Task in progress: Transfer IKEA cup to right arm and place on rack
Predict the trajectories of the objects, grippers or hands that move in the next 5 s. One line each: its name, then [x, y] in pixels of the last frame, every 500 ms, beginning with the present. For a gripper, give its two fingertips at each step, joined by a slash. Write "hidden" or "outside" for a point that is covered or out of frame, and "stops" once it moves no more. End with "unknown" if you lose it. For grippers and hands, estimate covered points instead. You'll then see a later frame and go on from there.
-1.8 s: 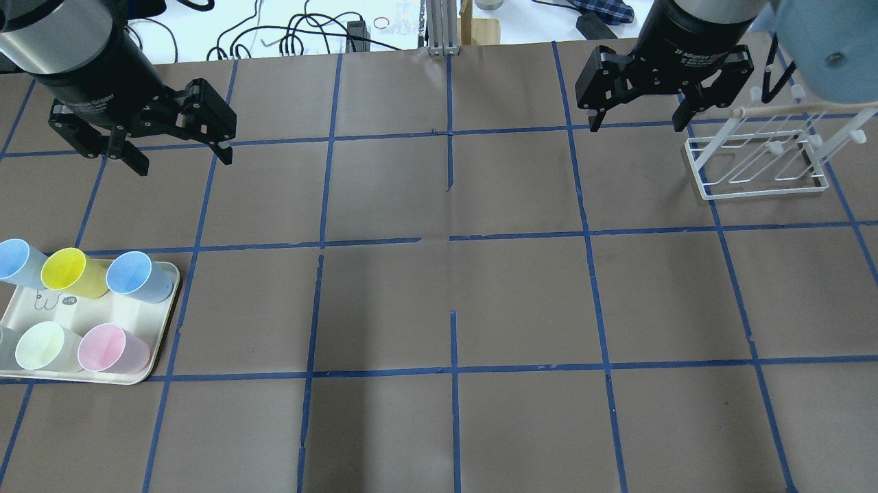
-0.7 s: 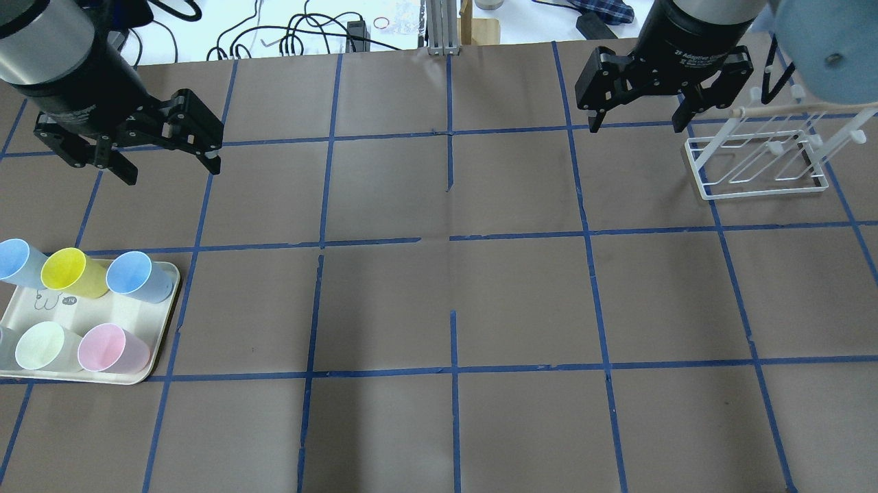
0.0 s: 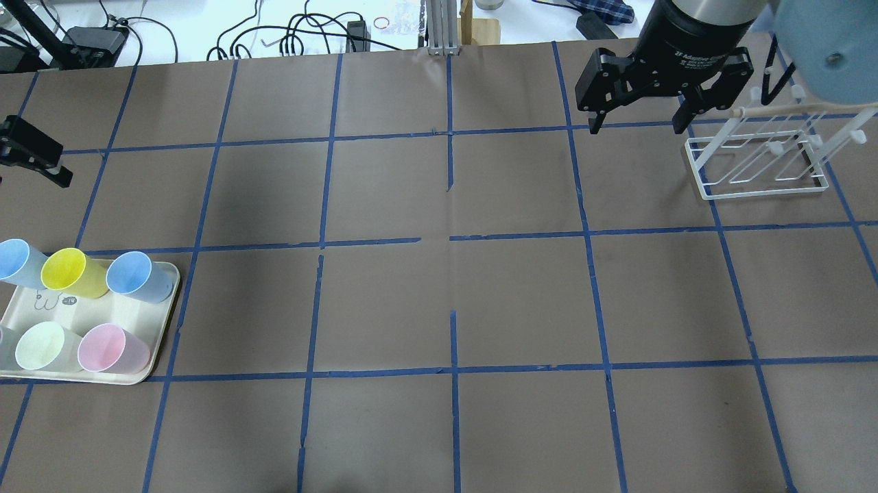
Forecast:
light blue cup: [22, 263] [22, 263] [22, 263] [22, 263] [22, 263] [21, 264] [15, 250] [7, 231] [113, 208] [248, 183] [369, 166]
robot's left gripper: outside/[64, 182] outside outside outside outside/[1, 274] outside/[5, 274] outside outside [20, 180]/[21, 180] [209, 181]/[210, 180] [349, 180]/[350, 178]
robot's right gripper: [595, 128]/[672, 129] [594, 129]/[672, 130] [595, 129]/[672, 129] [595, 129]/[672, 129] [595, 129]/[672, 129] [594, 129]/[672, 130] [594, 129]/[672, 130] [595, 128]/[672, 129] [602, 125]/[679, 126] [624, 119]/[702, 127] [650, 101]/[719, 127]

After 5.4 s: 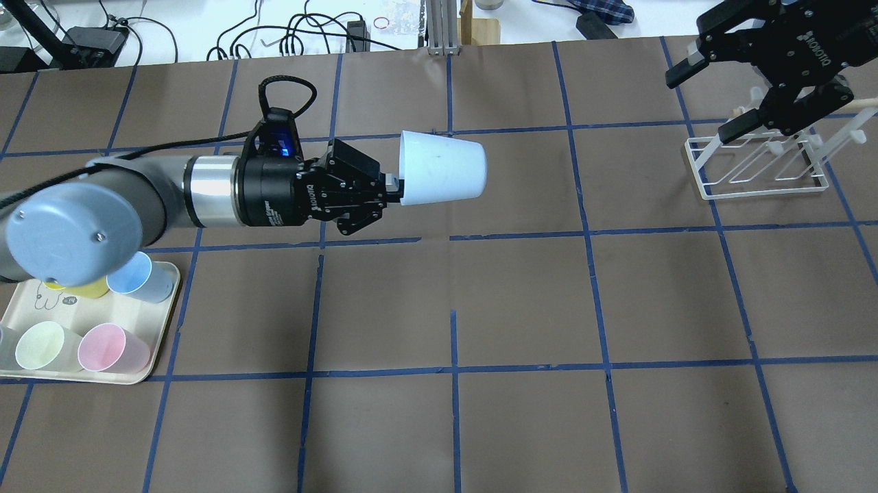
light blue cup: [442, 168] [491, 176] [516, 163] [526, 159] [530, 159] [530, 159] [530, 159] [527, 158] [526, 154] [550, 154] [583, 158]
robot's left gripper: [423, 192]/[423, 191] [484, 200]/[483, 199] [512, 188]/[512, 187] [520, 185]/[519, 184] [522, 185]/[522, 183] [522, 186]/[522, 184] [522, 185]/[522, 184] [522, 185]/[522, 184] [525, 193]/[517, 176] [521, 202]/[500, 158] [517, 201]/[493, 150]
robot's right gripper: [668, 83]/[716, 136] [647, 64]/[677, 146] [635, 61]/[661, 149] [600, 87]/[629, 173] [563, 84]/[593, 172] [544, 93]/[577, 180] [531, 102]/[566, 186] [528, 113]/[556, 177] [529, 113]/[554, 172] [541, 107]/[566, 162] [577, 113]/[605, 158]

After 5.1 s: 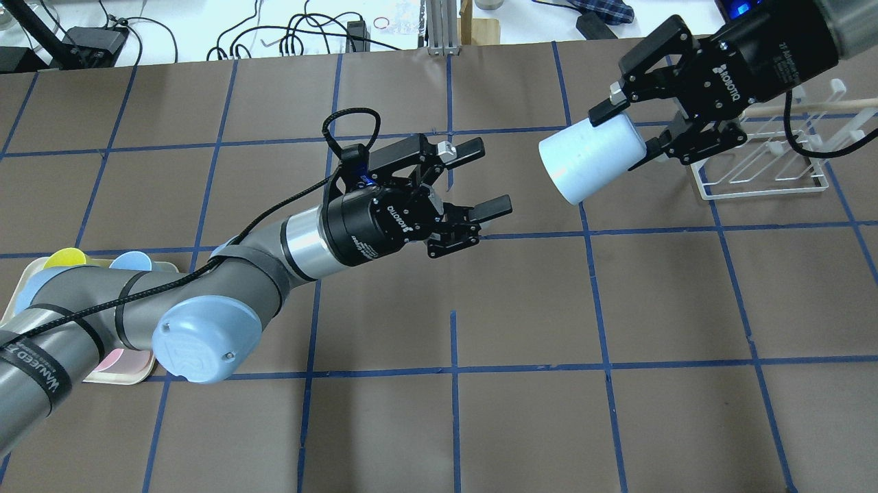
light blue cup: [591, 159] [664, 157] [746, 136] [799, 127] [804, 130] [789, 141] [775, 146] [770, 148] [768, 155] [767, 161] [766, 166]
robot's left gripper: [512, 200]/[488, 149] [447, 211]/[435, 159] [347, 210]/[362, 166] [212, 180]/[258, 161] [185, 127]/[256, 133] [139, 148]/[221, 151] [135, 169]/[214, 166] [143, 168]/[221, 165] stops
robot's right gripper: [590, 121]/[620, 162] [653, 136]/[693, 154] [729, 123]/[777, 125] [791, 111]/[839, 110] [790, 116]/[835, 114] [773, 130]/[815, 129] [760, 134]/[801, 134] [754, 138]/[796, 137] [757, 125]/[815, 124] [786, 112]/[854, 112] [806, 124]/outside

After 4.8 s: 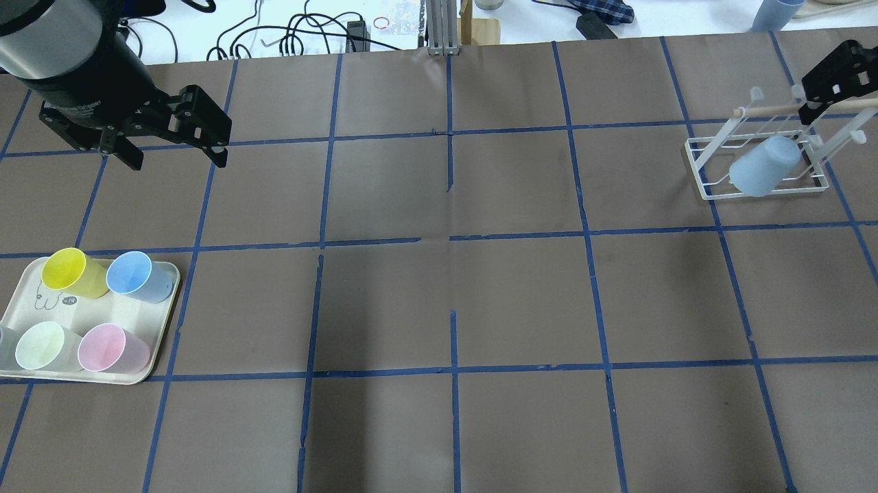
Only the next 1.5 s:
robot's right gripper: [805, 119]/outside [760, 123]/[840, 123] [630, 136]/[711, 135] [570, 148]/[650, 142]

